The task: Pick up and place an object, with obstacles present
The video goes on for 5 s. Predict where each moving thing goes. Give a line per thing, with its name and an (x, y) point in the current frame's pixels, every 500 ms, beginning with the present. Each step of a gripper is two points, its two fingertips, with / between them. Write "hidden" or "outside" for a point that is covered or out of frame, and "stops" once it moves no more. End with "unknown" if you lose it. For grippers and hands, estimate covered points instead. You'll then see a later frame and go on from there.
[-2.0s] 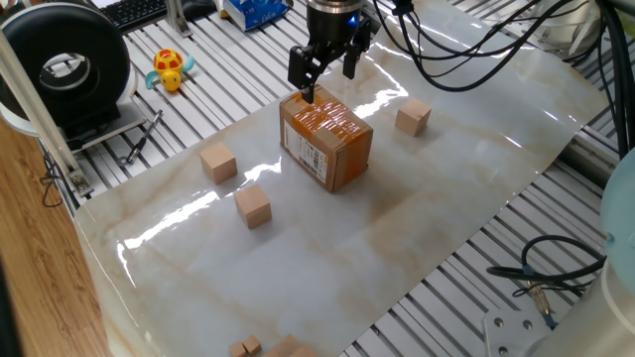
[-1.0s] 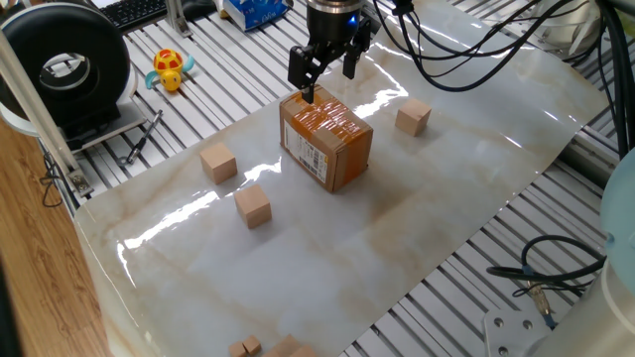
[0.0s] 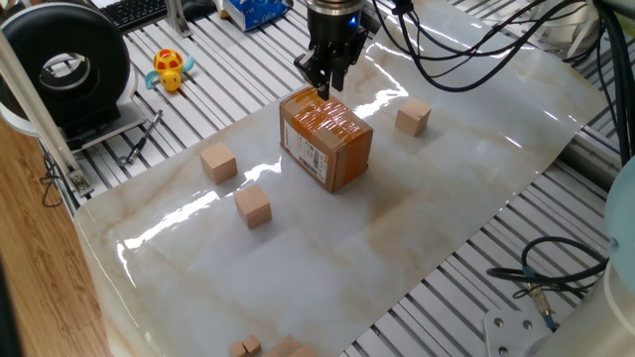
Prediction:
gripper: (322, 97)/(336, 87) (323, 97)/(339, 86) (320, 99)/(337, 87) (315, 96)/(335, 82) (291, 99)/(314, 84) (274, 102)/(298, 86) (240, 116)/(265, 101) (225, 129)/(254, 113) (210, 141)/(244, 124) (195, 154)/(231, 138) (194, 160)/(229, 143)

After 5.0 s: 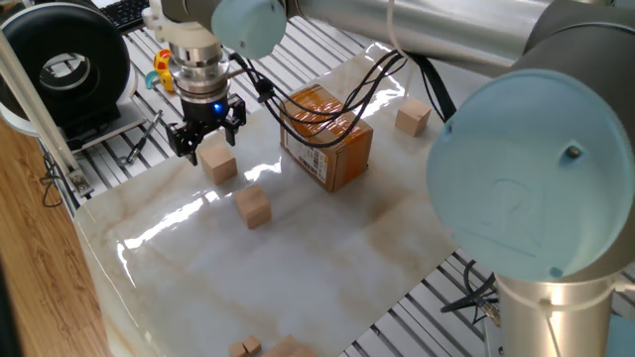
wooden cube: (218, 163) (218, 163) (219, 163) (221, 159) (215, 145) (221, 130) (233, 113) (259, 98) (280, 89) (311, 73) (334, 60)
gripper: (195, 160)/(229, 144) (199, 164)/(231, 148) (211, 162)/(223, 155) (217, 153)/(218, 152) (212, 142)/(212, 141) (221, 121)/(221, 121) (229, 107)/(230, 107) (258, 91)/(259, 91) (272, 87)/(273, 87) (316, 65)/(316, 64) (329, 55)/(330, 55)

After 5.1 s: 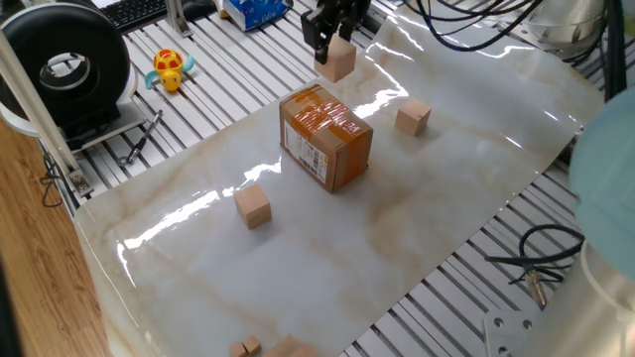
wooden cube: (335, 60) (339, 55) (351, 48) (357, 53) (363, 59) (369, 69) (374, 79) (377, 85) (378, 88) stops
gripper: (330, 55)/(330, 54) (335, 50)/(336, 50) (346, 45)/(347, 44) (352, 47)/(352, 47) (357, 57)/(357, 57) (367, 66)/(367, 65) (371, 76)/(371, 76) (372, 82)/(374, 80) (373, 86)/(376, 83) (369, 91)/(380, 80) (365, 92)/(381, 77)

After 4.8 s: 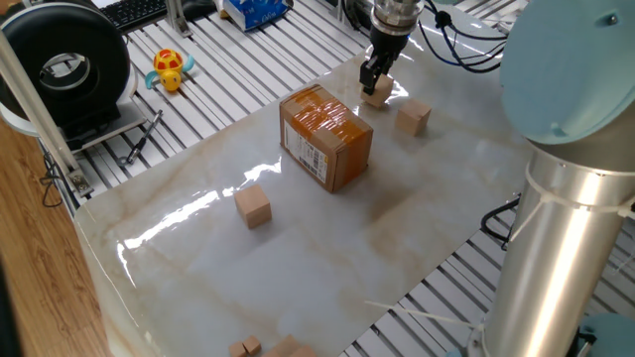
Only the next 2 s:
gripper: (366, 92)/(381, 77) (365, 92)/(381, 75) (367, 80)/(378, 69) (367, 66)/(367, 66) (355, 66)/(356, 65)

